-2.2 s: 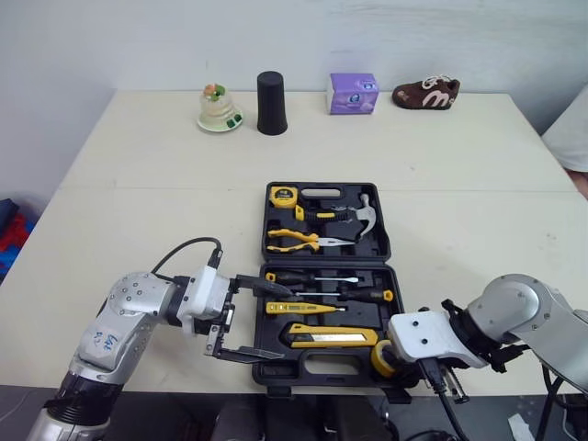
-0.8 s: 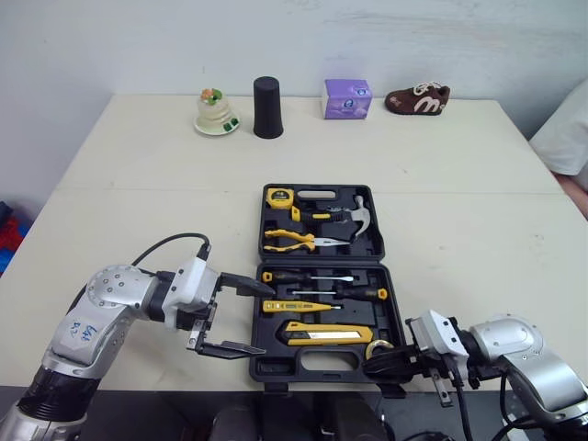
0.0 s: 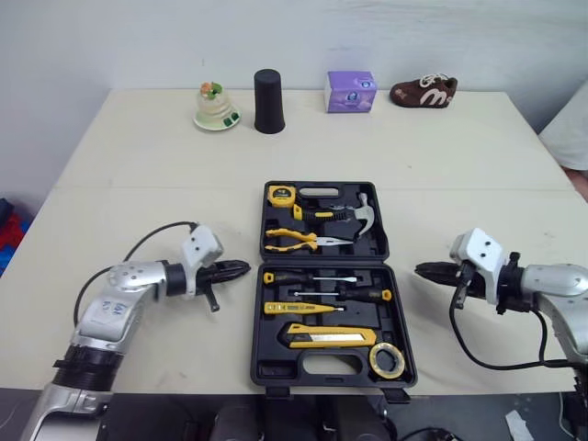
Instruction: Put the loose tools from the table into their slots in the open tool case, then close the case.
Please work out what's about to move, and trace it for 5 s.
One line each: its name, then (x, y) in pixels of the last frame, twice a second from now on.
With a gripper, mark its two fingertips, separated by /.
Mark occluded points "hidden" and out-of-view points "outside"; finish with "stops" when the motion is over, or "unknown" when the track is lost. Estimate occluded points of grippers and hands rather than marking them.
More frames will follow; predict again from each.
yellow tape roll: (387, 360) (390, 356) (387, 346) (389, 347) (389, 339) (386, 322) (383, 306) (390, 308) hidden hidden hidden
black plastic tool case: (331, 289) (334, 287) (332, 278) (333, 278) (336, 265) (340, 242) (345, 219) (353, 255) (355, 272) stops
left gripper: (250, 266)/(250, 269) (266, 260)/(266, 266) (240, 233)/(254, 250) (253, 222)/(263, 233) (279, 215)/(279, 221) (278, 200)/(280, 207) (278, 186)/(281, 192) (269, 211)/(275, 223) (220, 219)/(240, 241) (261, 203)/(267, 210) (271, 217)/(273, 220)
right gripper: (415, 266)/(415, 271) (387, 256)/(390, 264) (409, 238)/(397, 258) (405, 226)/(395, 237) (385, 218)/(385, 225) (393, 207)/(392, 214) (402, 196)/(399, 203) (415, 217)/(404, 225) (453, 280)/(436, 301) (415, 323)/(411, 333) (409, 310)/(409, 316)

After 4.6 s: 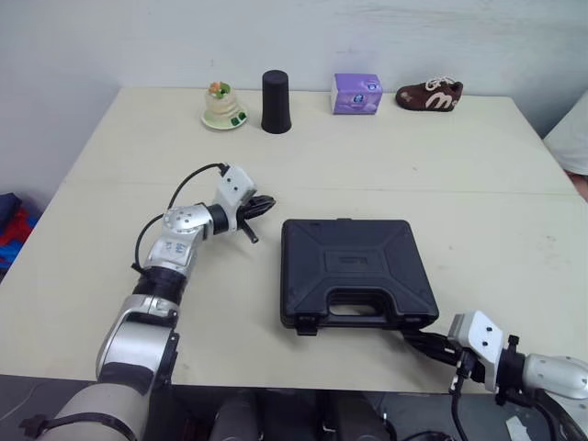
left gripper: (274, 198)/(276, 202) (271, 221)/(273, 225) (268, 244)/(270, 248) (336, 243)/(336, 247) (407, 245)/(405, 250) (428, 246)/(426, 251) (423, 251)/(421, 255) (416, 253)/(415, 259) (396, 267)/(394, 273) (372, 297)/(370, 302) (364, 307)/(362, 312)
right gripper: (403, 331)/(403, 336) (411, 305)/(410, 310) (418, 279)/(417, 284) (439, 291)/(437, 295) (441, 285)/(439, 289) (437, 272)/(434, 277) (431, 267)/(429, 271) (431, 281)/(428, 285) (433, 312)/(430, 316) (409, 332)/(406, 337) (385, 340)/(383, 345)

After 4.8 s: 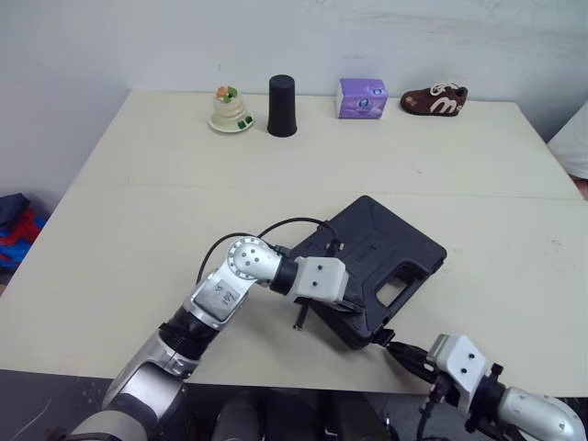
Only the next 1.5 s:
black plastic tool case: (365, 272) (359, 272) (353, 272) (346, 272)
right gripper: (388, 342)/(386, 346) (382, 337)/(379, 342) (375, 332)/(373, 337) (369, 327)/(367, 333)

